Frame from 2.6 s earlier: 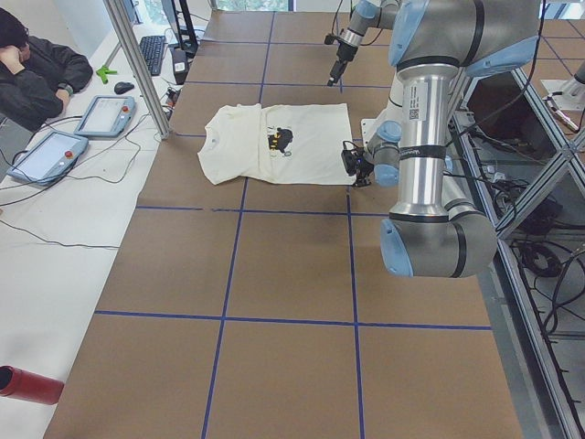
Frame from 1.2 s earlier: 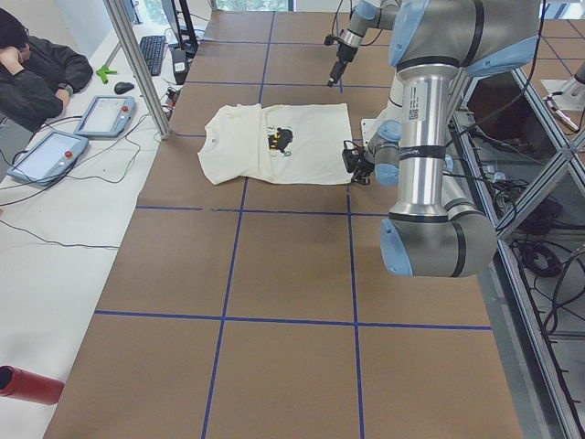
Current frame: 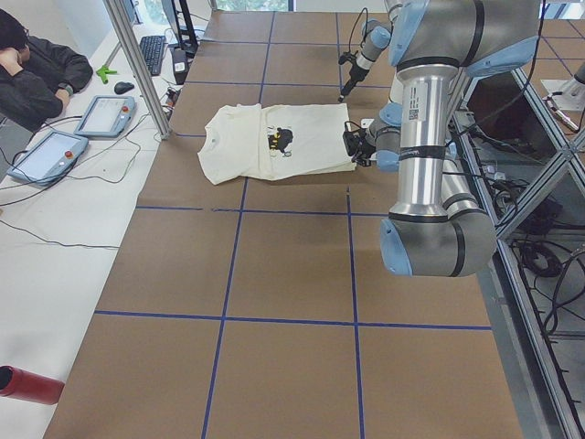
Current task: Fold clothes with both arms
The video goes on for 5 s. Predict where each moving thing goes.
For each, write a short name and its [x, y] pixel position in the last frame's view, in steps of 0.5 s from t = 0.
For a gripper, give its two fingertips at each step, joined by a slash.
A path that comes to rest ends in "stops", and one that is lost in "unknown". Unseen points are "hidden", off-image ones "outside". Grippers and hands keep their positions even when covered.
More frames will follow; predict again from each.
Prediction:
robot's left gripper: [353, 161]/[353, 161] [353, 158]/[353, 158] [353, 158]/[353, 158] [353, 158]/[353, 158] [353, 159]/[353, 158] [365, 142]/[365, 142] [379, 118]/[379, 117] [342, 119]/[342, 118] [300, 134]/[300, 133] [274, 151]/[274, 151] [261, 176]/[261, 176]
robot's right gripper: [339, 102]/[345, 95] [342, 105]/[345, 101] [343, 107]/[346, 103] [343, 107]/[345, 104] [343, 103]/[343, 103] [348, 80]/[348, 80] [350, 59]/[351, 59] [328, 59]/[328, 59] [289, 73]/[289, 73] [264, 91]/[265, 91] [257, 102]/[257, 102]

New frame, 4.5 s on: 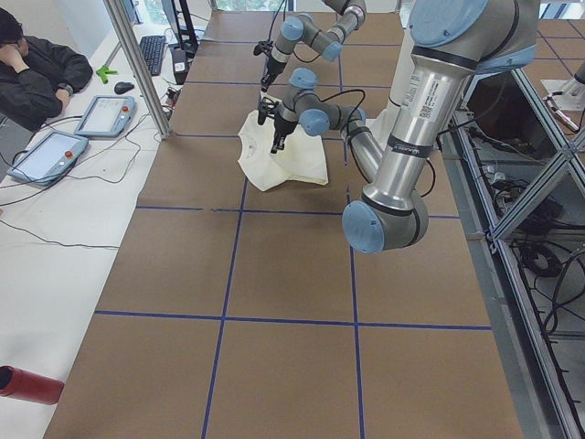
robot's left gripper: [274, 152]/[274, 152] [260, 177]/[260, 176] [251, 178]/[251, 178] [248, 179]/[248, 179] [246, 182]/[246, 182] [246, 183]/[246, 183] [248, 179]/[250, 172] [269, 174]/[273, 155] [297, 182]/[297, 167] [305, 183]/[305, 176] [307, 186]/[307, 178]
robot's right gripper: [264, 91]/[264, 91] [257, 103]/[257, 102] [254, 101]/[254, 101] [253, 101]/[253, 101] [253, 102]/[253, 101] [253, 103]/[254, 102] [252, 105]/[257, 99] [251, 102]/[259, 93] stops

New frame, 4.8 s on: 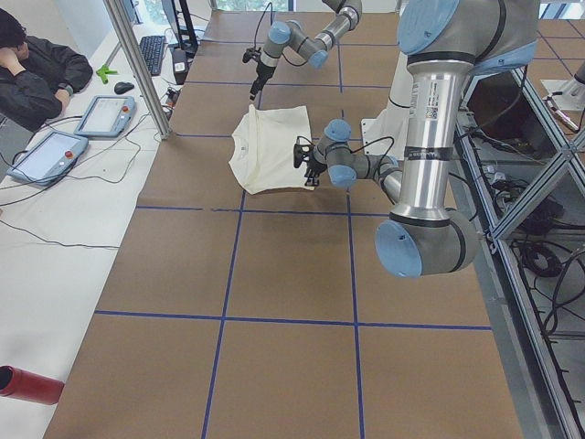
cream T-shirt with black print: [273, 151] [273, 151] [273, 151] [273, 151] [273, 151] [273, 151] [263, 158] [253, 163] [240, 167] stops
robot's left gripper: [306, 185]/[306, 177] [309, 187]/[309, 179] [309, 188]/[309, 180] [310, 189]/[310, 181] [312, 189]/[312, 182] [312, 186]/[312, 186] [284, 195]/[284, 195] [219, 207]/[219, 207] [183, 196]/[183, 195] [173, 195]/[177, 189] [178, 195]/[191, 180]
robot's right gripper: [252, 100]/[259, 91] [252, 100]/[260, 91] [252, 100]/[260, 91] [252, 100]/[260, 91] [252, 100]/[260, 91] [252, 100]/[260, 91] [252, 100]/[260, 91] [252, 100]/[259, 91] [252, 98]/[259, 90] [252, 99]/[260, 91] [248, 116]/[257, 106]

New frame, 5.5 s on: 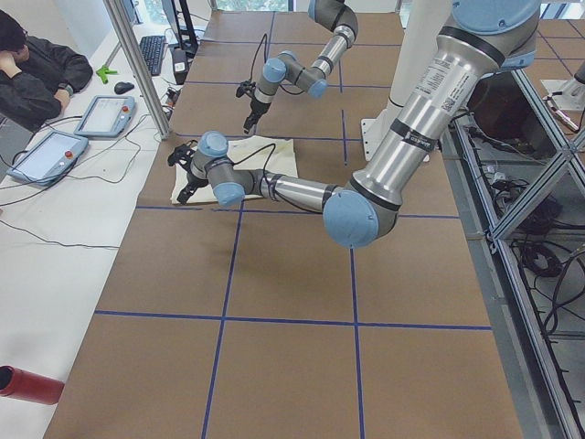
cream T-shirt with black print: [237, 169] [237, 169] [237, 169] [237, 169] [245, 162] [256, 151] [261, 147] [265, 144] [268, 141] stops
robot's left gripper: [183, 202]/[199, 186] [185, 206]/[201, 190] [186, 207]/[202, 190] [186, 207]/[202, 191] [187, 206]/[203, 190] [187, 205]/[203, 188] [187, 204]/[203, 188] [201, 200]/[215, 182] [234, 194]/[242, 171] [248, 190]/[255, 167] [249, 190]/[256, 167]
robot's right gripper: [246, 133]/[254, 124] [252, 141]/[259, 133] [256, 144]/[262, 136] [257, 143]/[262, 137] [260, 139]/[260, 139] [274, 121]/[274, 121] [293, 114]/[293, 114] [296, 112]/[298, 107] [303, 114]/[305, 103] [316, 122]/[313, 113] [322, 123]/[318, 118]

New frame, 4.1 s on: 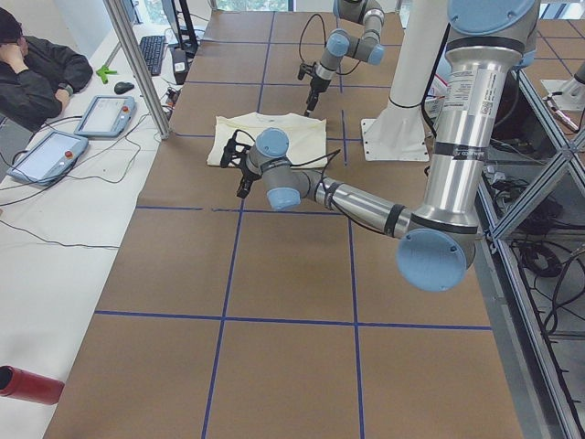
robot's left gripper: [239, 192]/[247, 170] [248, 190]/[255, 167] [249, 190]/[256, 167] [248, 190]/[256, 167] [248, 190]/[256, 167] [248, 190]/[256, 167] [248, 190]/[256, 167] [249, 190]/[256, 167] [261, 179]/[265, 156] [291, 166]/[290, 143] [318, 160]/[311, 141]
robot's right gripper: [306, 116]/[307, 105] [318, 122]/[314, 114] [322, 124]/[319, 118] [323, 124]/[320, 118] [321, 121]/[321, 120] [319, 116]/[319, 116] [323, 108]/[323, 108] [324, 111]/[323, 104] [315, 100]/[314, 95] [301, 89]/[303, 85] [297, 87]/[301, 83]

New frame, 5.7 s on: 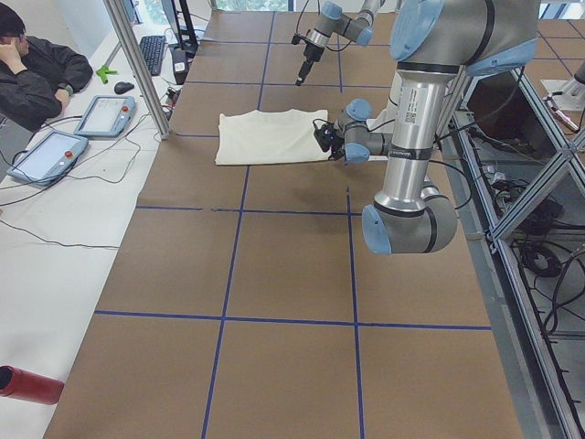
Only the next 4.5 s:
robot's left gripper: [329, 158]/[321, 143] [331, 159]/[323, 145] [334, 160]/[325, 145] [334, 160]/[326, 146] [330, 156]/[325, 147] [327, 152]/[327, 152] [326, 149]/[326, 148] [325, 145]/[325, 144] stops
robot's right gripper: [297, 87]/[301, 83] [297, 87]/[301, 83] [297, 87]/[301, 83] [297, 87]/[301, 83] [297, 86]/[301, 83] [297, 87]/[301, 84] [298, 92]/[305, 88] [306, 107]/[313, 102] [308, 114]/[315, 107] [306, 117]/[313, 111]

